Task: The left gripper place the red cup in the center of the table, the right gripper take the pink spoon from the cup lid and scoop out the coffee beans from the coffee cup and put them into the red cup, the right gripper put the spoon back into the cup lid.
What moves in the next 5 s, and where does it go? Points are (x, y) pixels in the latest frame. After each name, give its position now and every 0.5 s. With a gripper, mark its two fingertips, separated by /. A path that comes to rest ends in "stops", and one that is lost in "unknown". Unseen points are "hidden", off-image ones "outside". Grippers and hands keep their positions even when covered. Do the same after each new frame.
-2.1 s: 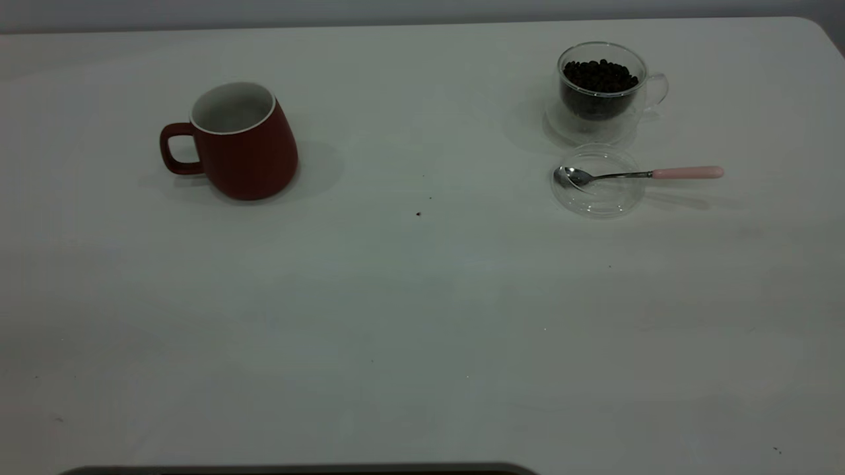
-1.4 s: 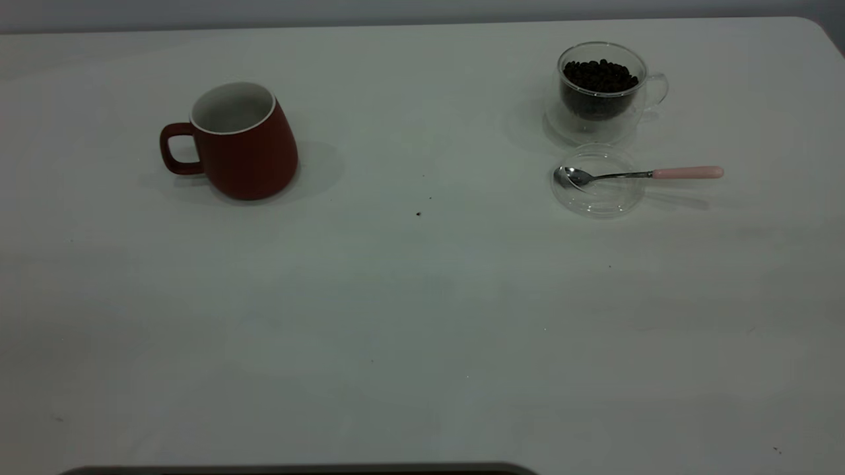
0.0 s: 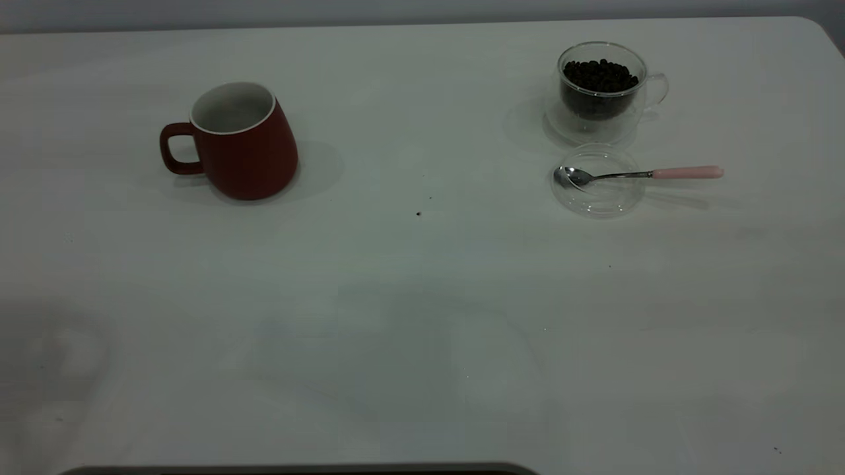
red cup: (236, 141) (236, 141) (236, 141) (264, 135) (292, 128) (371, 134) stops
robot's left gripper: outside outside/(5, 75) (92, 80)/(108, 112) (155, 93)/(167, 123) (227, 121)/(232, 153) (326, 119)/(330, 153) outside outside outside outside outside

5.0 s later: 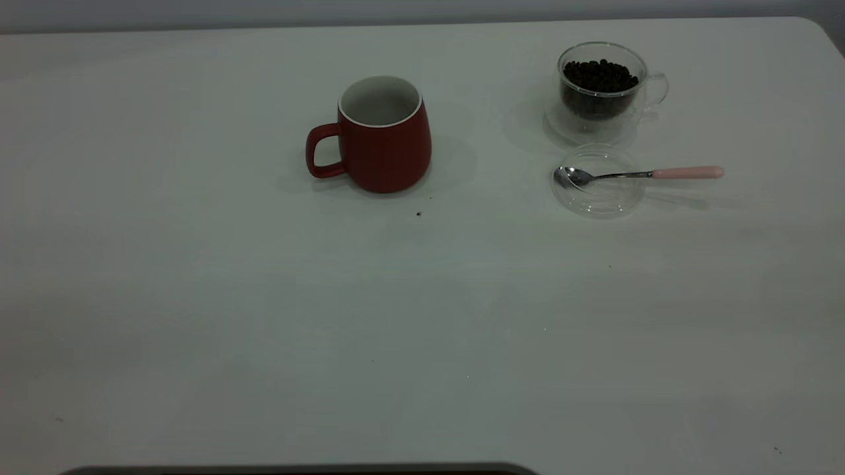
robot's right gripper: outside outside outside outside outside (712, 100)/(759, 118) (747, 122)/(779, 152) (725, 133)/(748, 172) (704, 148)/(722, 187) (679, 154)/(696, 191) (683, 170)/(686, 176)

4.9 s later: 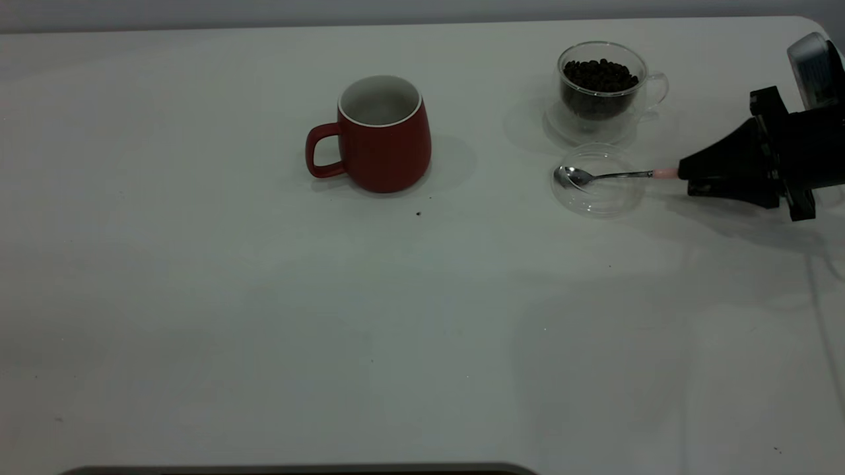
pink-handled spoon: (638, 174) (670, 127) (671, 41) (655, 70) (660, 62) (667, 51) (643, 40) (494, 40) (446, 87) (481, 41) (645, 65)
robot's right gripper: (684, 173)/(691, 188) (752, 120)/(755, 127) (731, 16)/(734, 23) (705, 66)/(708, 73) (718, 53)/(720, 61) (736, 44)/(737, 53) (694, 38)/(695, 47) (553, 29)/(555, 39) (497, 72)/(502, 78) (512, 17)/(517, 18) (735, 40)/(737, 44)

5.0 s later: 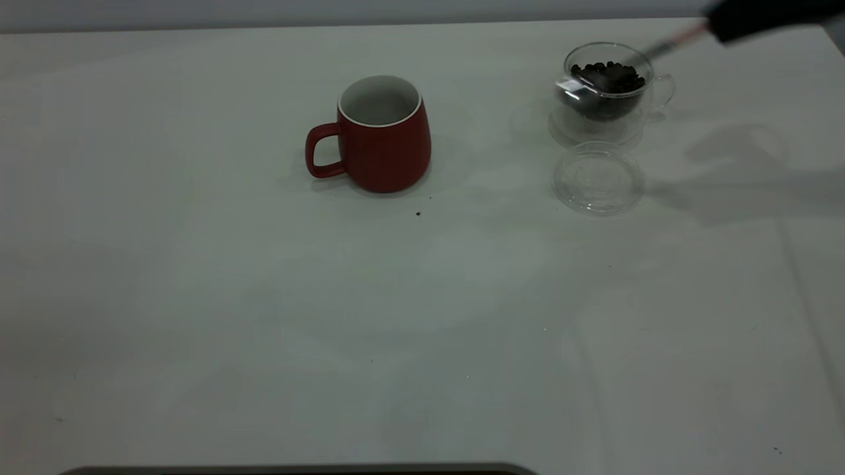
pink-handled spoon: (643, 58) (670, 147) (651, 161) (651, 166) (641, 172) stops
robot's right gripper: (721, 30)/(723, 35) (732, 125)/(735, 130) (704, 148)/(707, 154) (695, 150)/(708, 171) (698, 145)/(726, 164) outside outside outside outside outside outside

